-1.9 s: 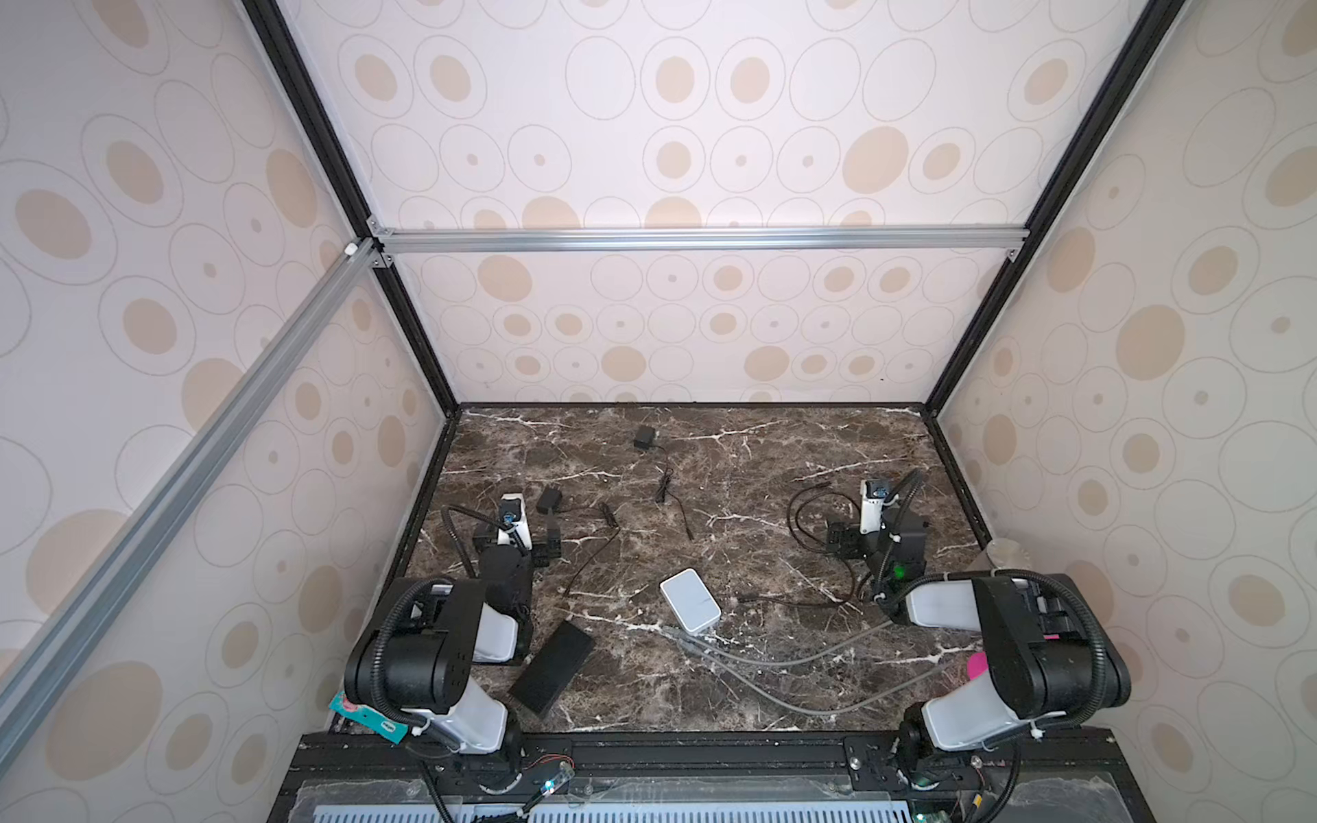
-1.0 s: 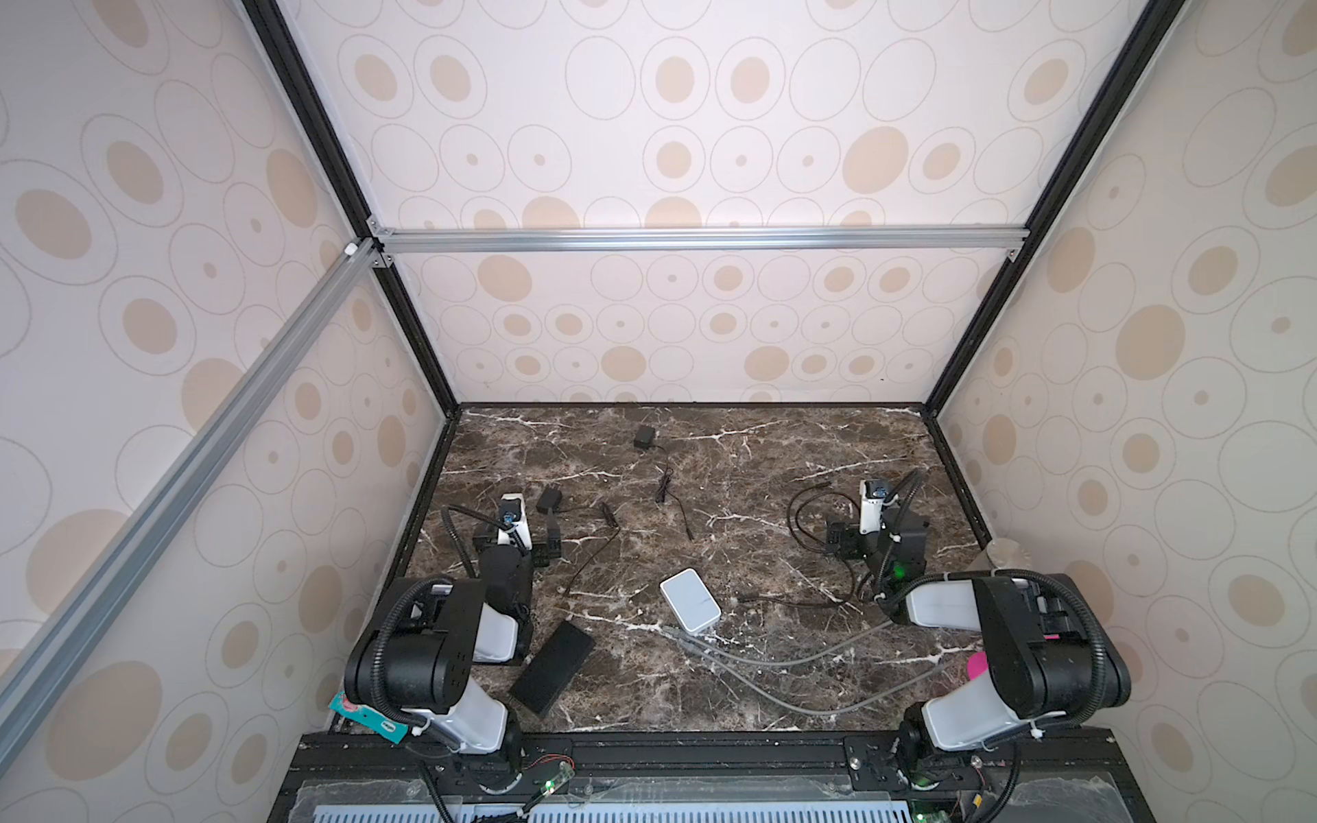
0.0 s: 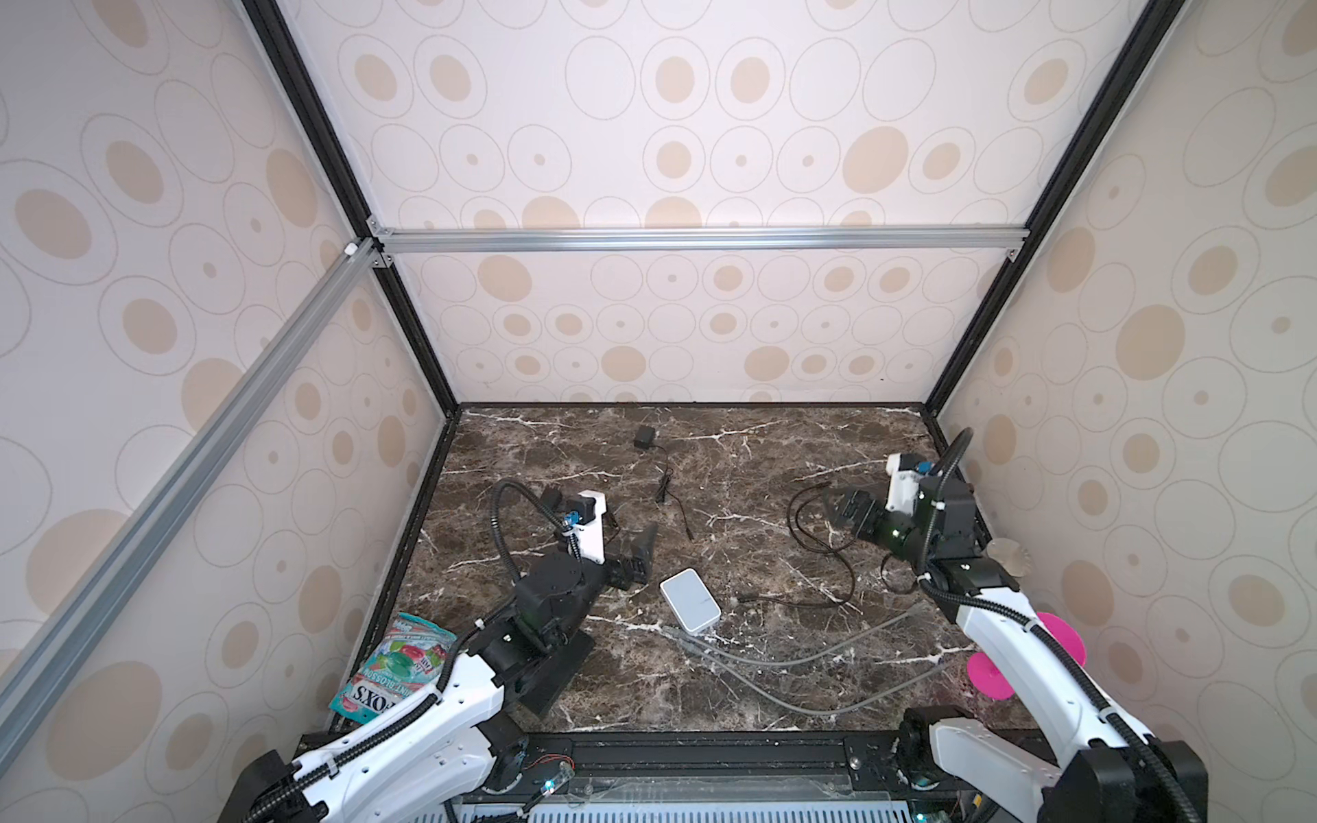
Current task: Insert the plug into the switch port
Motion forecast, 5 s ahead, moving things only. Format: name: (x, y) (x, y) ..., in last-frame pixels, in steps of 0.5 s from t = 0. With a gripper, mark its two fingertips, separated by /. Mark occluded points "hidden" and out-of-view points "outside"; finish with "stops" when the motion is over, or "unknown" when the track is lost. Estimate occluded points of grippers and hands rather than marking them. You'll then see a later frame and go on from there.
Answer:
black network switch: (552, 667) (552, 667) (552, 667) (561, 670) (586, 676) (599, 679) (599, 679) (601, 679) (611, 677) (620, 652) (668, 633)
robot's left gripper: (600, 511)/(651, 522) (583, 563)/(631, 560) (539, 609)/(587, 587) (552, 640)/(594, 613) (596, 638)/(633, 609) (564, 593)/(603, 571) (478, 565)/(522, 560) (464, 579)/(509, 572) (453, 583)/(499, 572) stops
robot's right gripper: (824, 491)/(862, 506) (725, 617)/(762, 601) (703, 641)/(744, 624) (682, 656)/(724, 634) (650, 674)/(685, 661) (618, 693)/(660, 685) (590, 675)/(647, 689) (574, 668)/(628, 690) (589, 669)/(625, 687) (610, 637)/(646, 636) (630, 654)/(658, 631)

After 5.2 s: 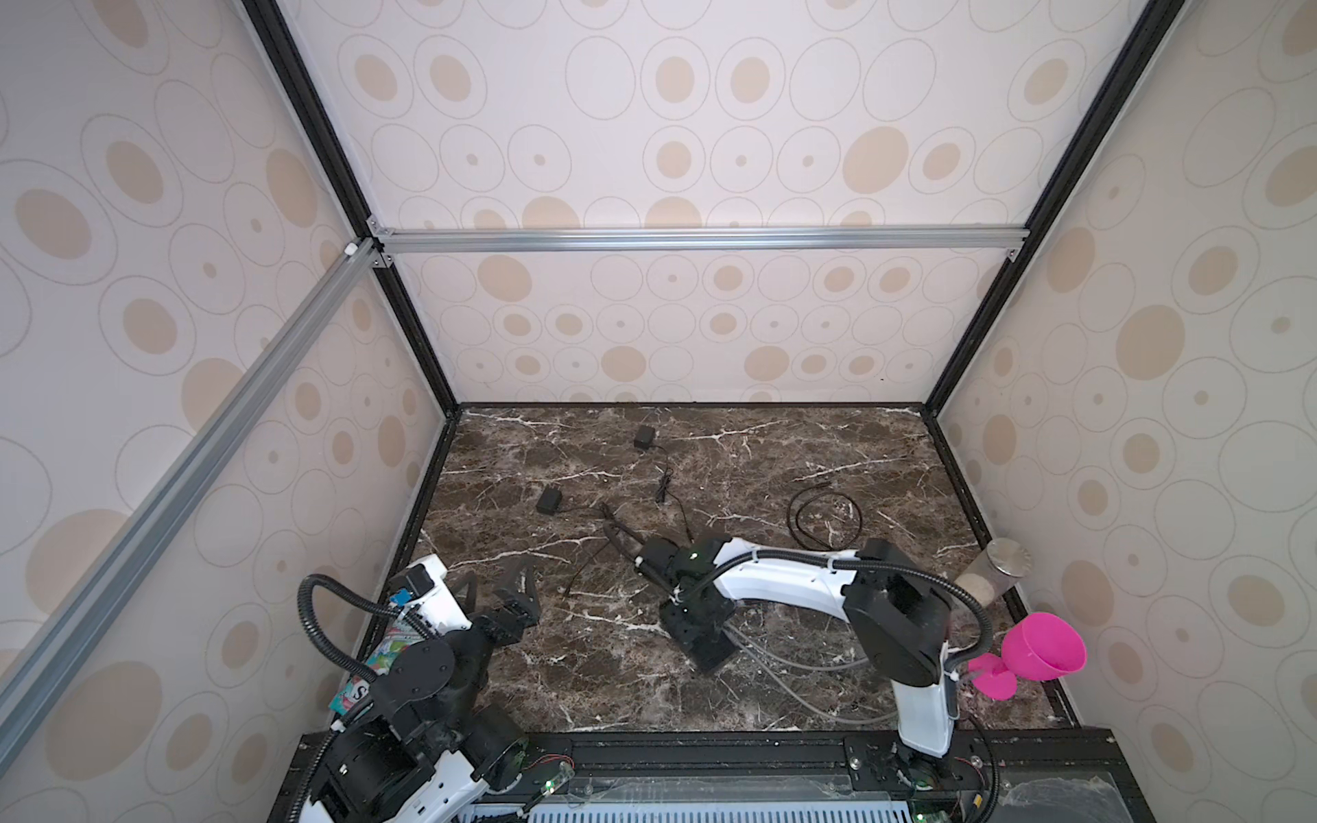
black network switch: (698, 632) (680, 638) (667, 648) stops
black power adapter with cord: (549, 500) (549, 500) (549, 500) (549, 500) (549, 500) (549, 500) (549, 500) (549, 500) (549, 500) (549, 500) (585, 516)
robot's left gripper: (475, 576)/(522, 559) (510, 536)/(564, 521) (513, 520)/(560, 500) (557, 565)/(582, 550) (565, 576)/(590, 561) (542, 518)/(569, 512) (532, 549)/(564, 546) (534, 552)/(567, 552) (533, 552)/(567, 552) (532, 551)/(569, 550) (563, 549)/(595, 545)
robot's right gripper: (679, 642)/(707, 621) (665, 651)/(689, 624) (653, 660)/(682, 632) (665, 635)/(699, 607) (682, 641)/(714, 616) (592, 604)/(614, 599) (575, 583)/(588, 588) (562, 583)/(574, 586) (562, 584)/(571, 586) (569, 583)/(570, 583) (670, 549)/(671, 549)

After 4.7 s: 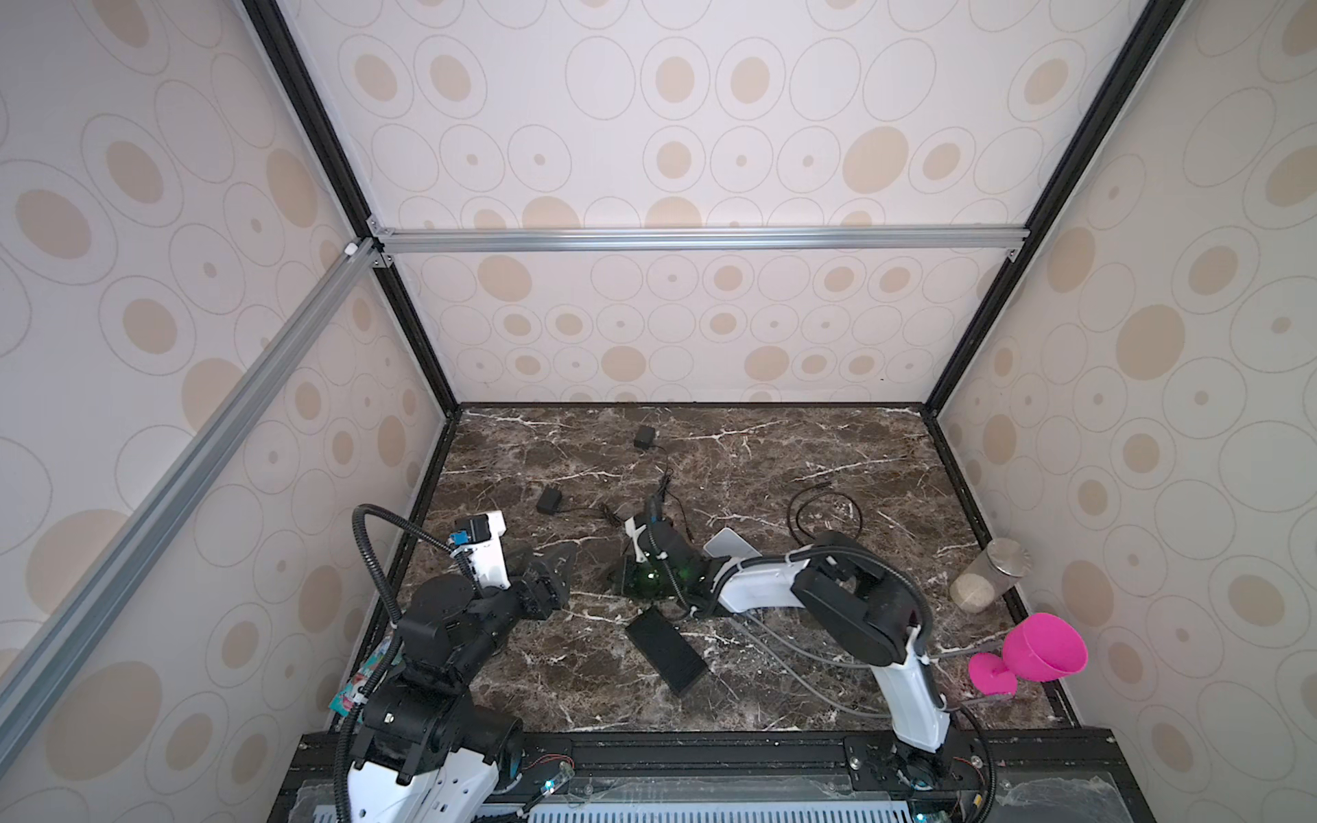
black network switch: (667, 648) (667, 648) (667, 648) (670, 643) (670, 638) (668, 634) (667, 630) (665, 628) (654, 614) (629, 613) (622, 615)
black power adapter with cord: (549, 500) (603, 524) (620, 529) stops
robot's left gripper: (535, 551)/(573, 549) (598, 570)/(630, 567) (618, 653)/(651, 632) (641, 641)/(671, 615) (621, 577)/(647, 550) (639, 649)/(664, 629) (685, 682)/(713, 665) (672, 678)/(705, 661) (649, 662)/(693, 652) (595, 643)/(633, 621) (589, 611)/(632, 593)
robot's right gripper: (601, 579)/(601, 579) (689, 552)/(690, 552) (705, 591)/(705, 591) (700, 648)/(701, 648) (694, 642)/(695, 642) (710, 588)/(710, 588) (700, 589)/(701, 589) (699, 590)/(700, 590) (699, 592)/(699, 592) (673, 632)/(673, 632) (700, 598)/(700, 599)

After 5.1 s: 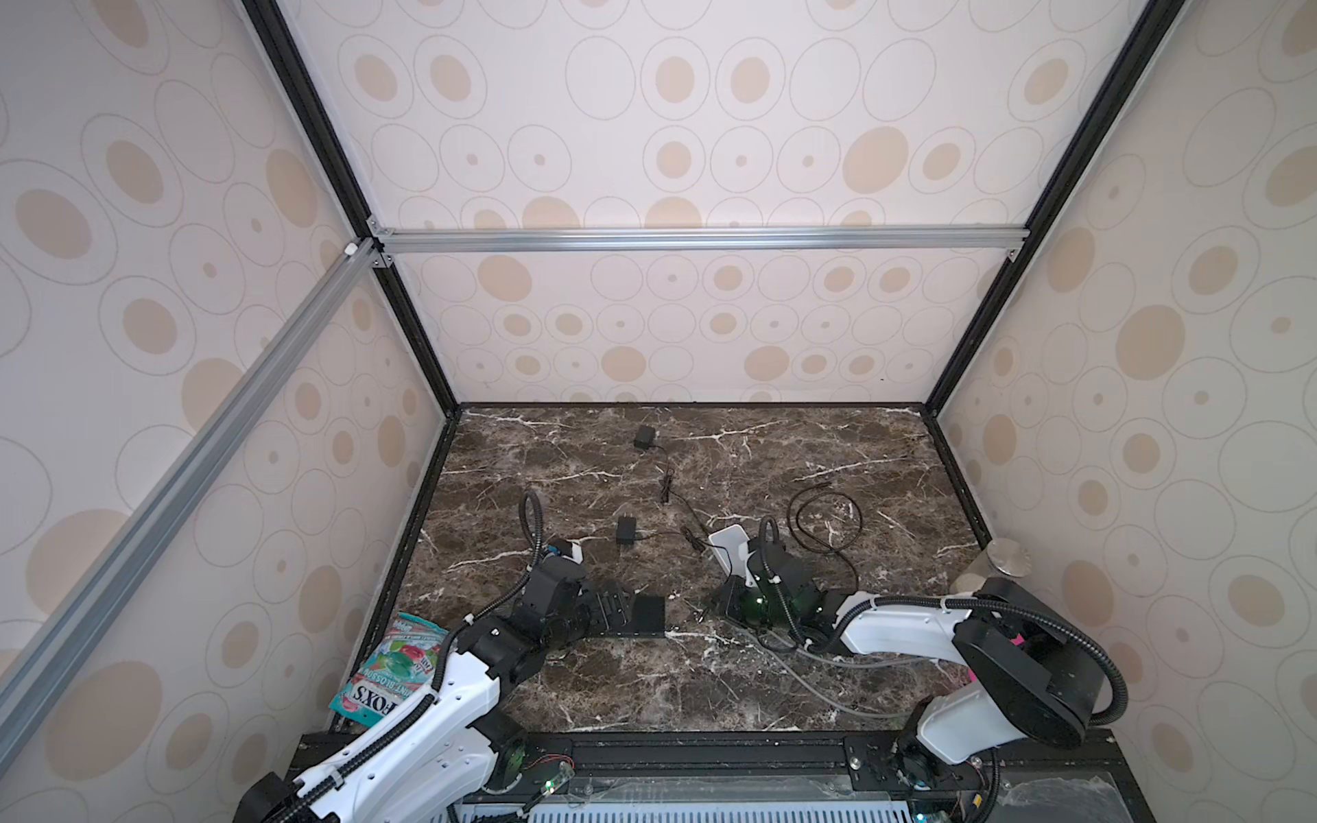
robot's left gripper: (586, 612)/(630, 594) (590, 619)/(632, 600) (598, 615)/(639, 597) (611, 596)/(638, 589) (631, 563)/(660, 571) (653, 573)/(671, 590) (651, 587)/(663, 598) stops
robot's right gripper: (706, 601)/(706, 602) (700, 614)/(701, 614) (680, 610)/(680, 610) (687, 607)/(687, 608) (670, 608)/(670, 608) (659, 585)/(659, 585) stops

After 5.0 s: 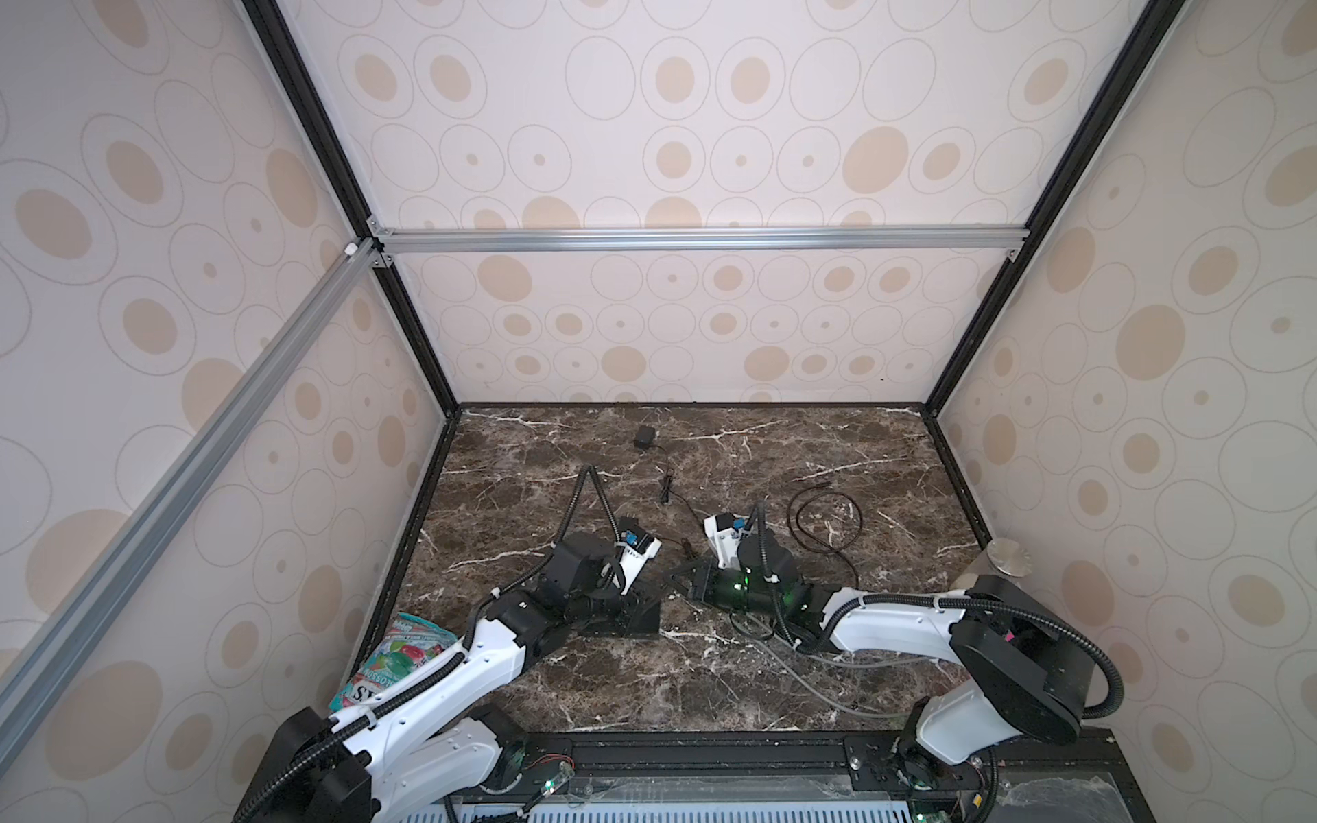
robot's right gripper: (665, 577)/(665, 577) (666, 578)/(667, 579) (668, 569)/(669, 570) (666, 571)/(666, 571) (667, 572)/(667, 572) (667, 571)/(667, 571) (683, 582)/(692, 585) (730, 634)/(738, 608) (707, 635)/(703, 618) (682, 596)/(676, 574) (677, 589)/(671, 570)

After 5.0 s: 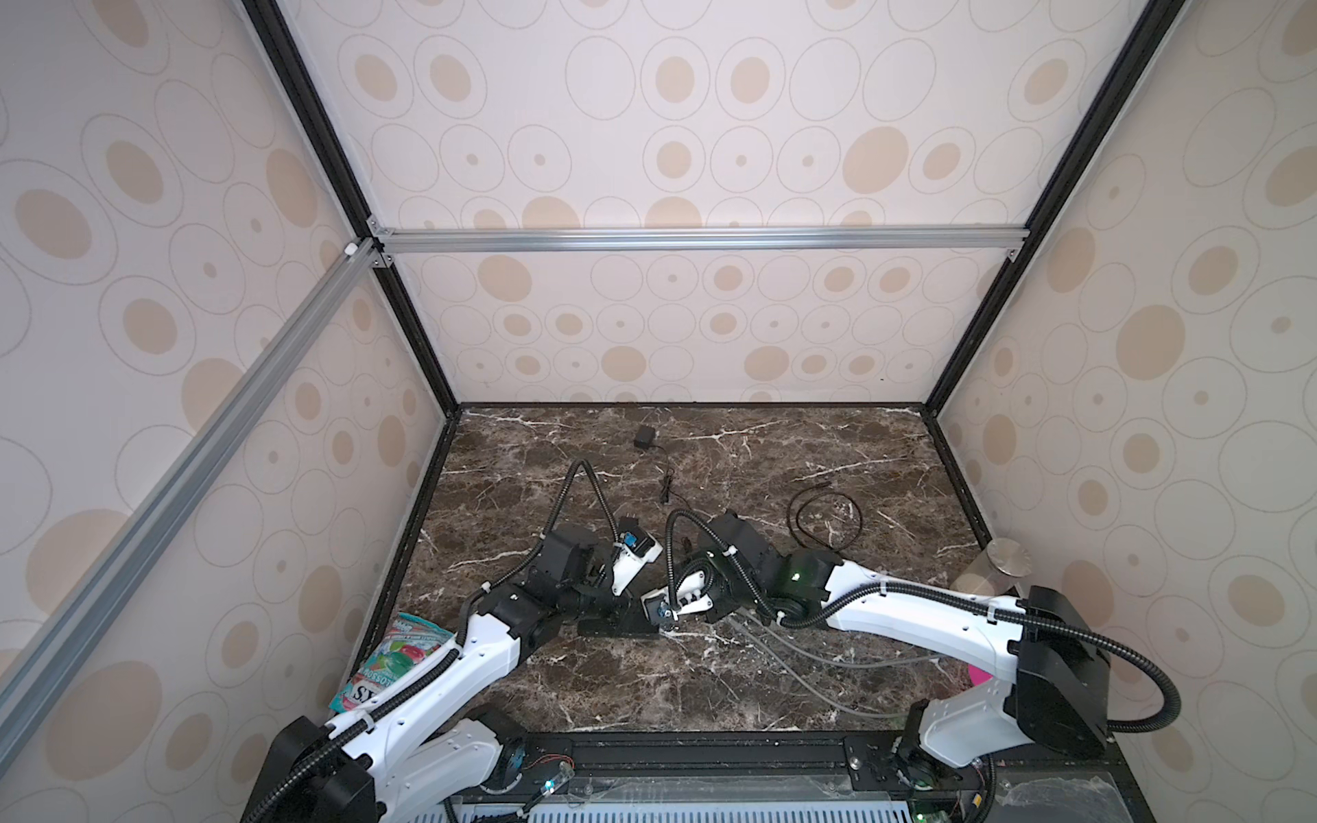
robot's left gripper: (656, 596)/(656, 596) (654, 597)/(654, 597) (658, 600)/(658, 600) (663, 607)/(664, 607) (667, 609)/(667, 609) (667, 609)/(667, 609) (667, 609)/(667, 609) (667, 609)/(667, 609) (653, 587)/(674, 615) (581, 557)/(626, 554) (574, 599)/(605, 586)
robot's right gripper: (677, 589)/(671, 570) (672, 587)/(668, 576) (683, 595)/(679, 578) (686, 596)/(681, 581) (685, 596)/(681, 583) (684, 597)/(681, 587) (684, 599)/(681, 591) (684, 597)/(681, 589) (682, 592)/(682, 592) (694, 608)/(694, 607) (683, 633)/(683, 633)

